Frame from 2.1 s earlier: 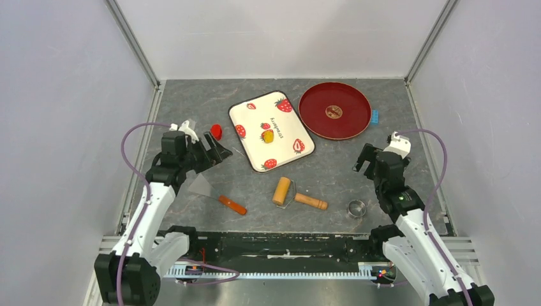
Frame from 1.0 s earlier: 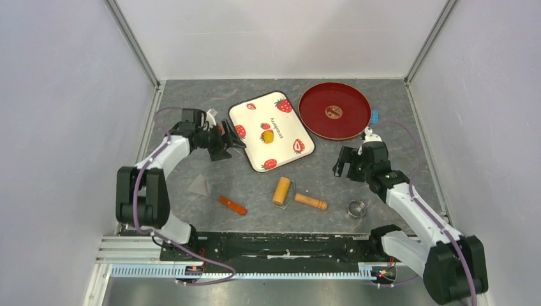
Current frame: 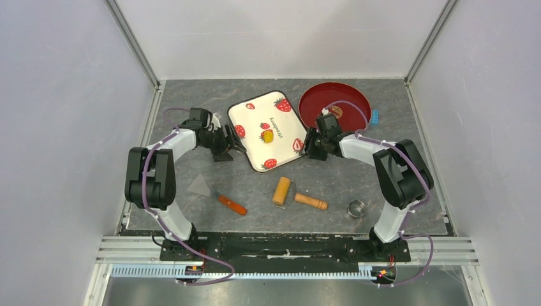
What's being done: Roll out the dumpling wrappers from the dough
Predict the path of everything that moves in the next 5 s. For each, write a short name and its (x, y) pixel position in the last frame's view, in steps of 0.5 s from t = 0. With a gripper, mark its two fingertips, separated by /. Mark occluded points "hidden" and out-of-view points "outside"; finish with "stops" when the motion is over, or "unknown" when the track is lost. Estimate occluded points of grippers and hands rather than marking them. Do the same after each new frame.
white strawberry tray: (270, 131) (263, 133) (258, 140) stops
round dark red plate: (335, 110) (335, 110) (336, 110) (336, 110) (336, 110) (338, 112) (343, 126) (346, 133) stops
robot's right gripper: (300, 153)/(310, 156) (305, 144)/(309, 144) (305, 130)/(308, 130) (303, 129)/(309, 128) (322, 115)/(332, 115) (330, 137)/(338, 137) (345, 157)/(354, 157) (338, 148)/(347, 148) (300, 159)/(307, 159) (297, 156)/(301, 156) (300, 146)/(302, 146)

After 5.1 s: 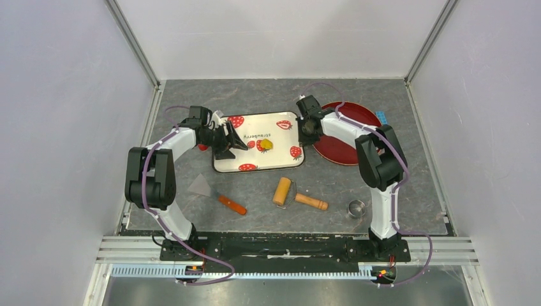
white strawberry tray: (257, 142) (266, 144) stops
wooden dough roller: (298, 196) (298, 196) (298, 196) (298, 196) (298, 196) (298, 196) (298, 196) (298, 195) (288, 188) (276, 186) (264, 185)
robot's left gripper: (236, 156)/(247, 148) (236, 156)/(247, 148) (236, 156)/(247, 148) (258, 171)/(271, 168) (278, 199)/(291, 202) (291, 198)/(304, 204) (288, 202)/(298, 207) (291, 205)/(291, 205) (286, 199)/(286, 199) (257, 191)/(257, 191) (258, 195)/(258, 195)
robot's right gripper: (302, 144)/(304, 144) (312, 144)/(314, 144) (317, 148)/(323, 148) (326, 162)/(335, 164) (331, 160)/(340, 163) (335, 167)/(344, 170) (336, 169)/(345, 172) (333, 167)/(347, 171) (328, 157)/(347, 162) (308, 159)/(321, 162) (278, 170)/(288, 172)

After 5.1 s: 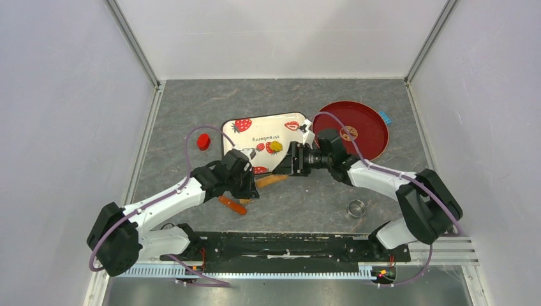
white strawberry tray: (268, 144) (268, 144) (268, 144) (268, 144) (268, 144) (268, 144) (268, 144) (268, 144) (269, 143) (273, 148) (280, 161)
yellow dough: (276, 146) (276, 146) (276, 146) (276, 146) (276, 146) (276, 146) (276, 146) (277, 146) (278, 145) (281, 150) (287, 163)
wooden dough roller: (260, 185) (259, 187) (258, 187) (258, 187) (263, 187) (281, 171) (293, 166) (302, 165) (302, 164) (304, 162) (306, 161)
robot's left gripper: (258, 196)/(258, 196) (256, 199)/(256, 199) (255, 197)/(255, 197) (255, 197)/(255, 197) (256, 194)/(269, 195) (260, 172)/(269, 166) (219, 173)/(228, 163) (222, 175)/(228, 169) (229, 171)/(229, 171) (233, 178)/(233, 178) (236, 188)/(236, 188)
robot's right gripper: (273, 172)/(282, 173) (263, 178)/(270, 178) (263, 182)/(271, 182) (263, 184)/(267, 184) (265, 184)/(269, 184) (282, 167)/(286, 167) (302, 158)/(307, 159) (304, 161)/(309, 162) (304, 160)/(309, 160) (305, 160)/(310, 160) (307, 156)/(312, 157)

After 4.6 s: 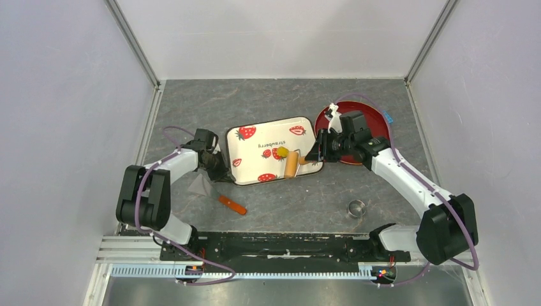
white strawberry tray: (275, 150) (282, 165) stops
yellow dough: (282, 152) (289, 167) stops
robot's left gripper: (233, 180)/(233, 180) (236, 190)/(237, 189) (232, 178)/(244, 173) (230, 173)/(242, 170) (231, 176)/(242, 173) (236, 176)/(236, 176) stops
robot's right gripper: (306, 158)/(311, 158) (308, 157)/(313, 157) (311, 155)/(316, 155) (312, 151)/(318, 151) (302, 139)/(308, 138) (300, 146)/(306, 145) (298, 148)/(304, 146) (296, 149)/(302, 148) (298, 151)/(304, 150) stops

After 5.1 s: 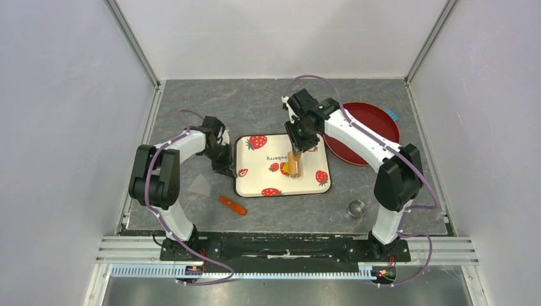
robot's right gripper: (294, 154)/(300, 152) (293, 155)/(299, 153) (290, 157)/(296, 154) (289, 158)/(295, 155) (288, 159)/(294, 156) (287, 160)/(293, 157) stops

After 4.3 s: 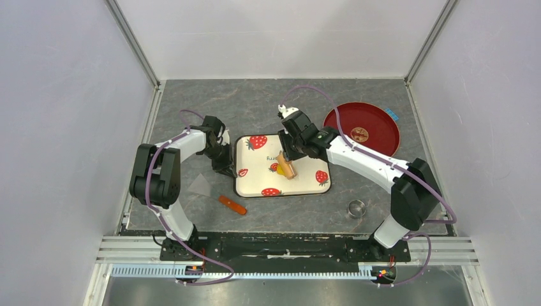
white strawberry tray: (282, 165) (282, 165) (282, 165) (284, 169) (286, 176) stops
yellow dough: (281, 169) (281, 169) (280, 170) (269, 177) (251, 188) (268, 183) (283, 179) (288, 179) stops
wooden dough roller: (291, 161) (289, 162) (288, 162) (277, 169) (260, 181) (276, 178) (290, 174) (296, 172) (297, 164) (300, 167) (300, 169)
robot's right gripper: (284, 159)/(290, 156) (284, 158)/(290, 156) (282, 159)/(288, 157) (274, 164)/(280, 162) (260, 175)/(265, 173) (277, 169)/(283, 168) (290, 163)/(296, 162) (295, 162)/(301, 161) (295, 154)/(301, 153) (300, 160)/(306, 159) (299, 162)/(305, 161)

